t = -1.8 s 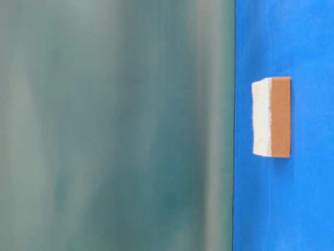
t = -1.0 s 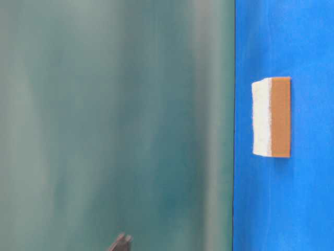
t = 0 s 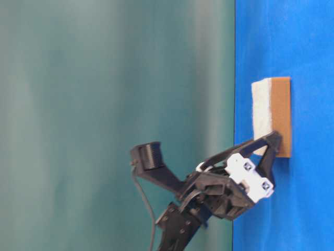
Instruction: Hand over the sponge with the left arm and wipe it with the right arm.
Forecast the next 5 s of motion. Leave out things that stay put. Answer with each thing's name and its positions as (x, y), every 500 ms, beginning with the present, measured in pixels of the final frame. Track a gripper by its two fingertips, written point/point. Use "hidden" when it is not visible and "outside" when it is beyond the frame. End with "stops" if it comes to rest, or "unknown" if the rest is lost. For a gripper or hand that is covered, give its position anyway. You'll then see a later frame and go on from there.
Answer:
white and brown sponge: (271, 117) (260, 121) (242, 122) (212, 117) (215, 119) (215, 119) (224, 124) (216, 119) (209, 113) (218, 105) (286, 110)
left gripper: (279, 135)/(269, 137) (269, 138)/(260, 139) (253, 140)/(244, 140) (223, 140)/(210, 141) (226, 142)/(213, 142) (226, 142)/(213, 142) (229, 145)/(216, 145) (219, 149)/(198, 150) (209, 153)/(180, 156) (192, 189)/(174, 180) (181, 212)/(172, 195)
right gripper: outside outside outside outside (113, 21)/(110, 30) (193, 86)/(180, 94) (234, 110)/(212, 110) (222, 105)/(207, 104) (210, 99)/(201, 98) (217, 91)/(209, 89) (281, 98)/(273, 97)

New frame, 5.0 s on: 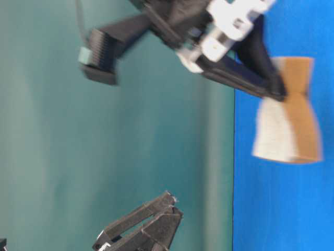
white and brown sponge: (289, 111) (320, 115) (324, 118) (327, 121) (331, 123) (315, 121) (299, 118) (312, 121) (327, 124) (315, 121) (303, 117)
right gripper: (283, 99)/(276, 97) (317, 105)/(308, 103) (323, 104)/(315, 103) (328, 104)/(323, 103) (333, 104)/(330, 102) (319, 105)/(314, 103) (303, 106)/(297, 104) (316, 105)/(311, 104) (329, 105)/(325, 103) (315, 106)/(309, 104) (301, 107)/(293, 105)

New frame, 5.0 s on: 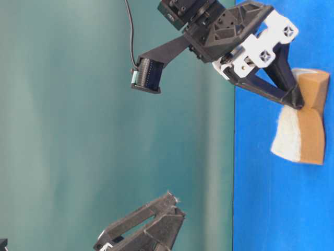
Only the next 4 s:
left gripper: (183, 213)/(173, 196) (183, 213)/(173, 195) (181, 218)/(171, 199) (178, 224)/(169, 204) (174, 230)/(167, 209) outside outside outside outside
right gripper: (301, 107)/(293, 105) (318, 108)/(296, 106) (282, 101)/(261, 101) (231, 92)/(216, 95) (181, 83)/(171, 89) outside outside outside outside

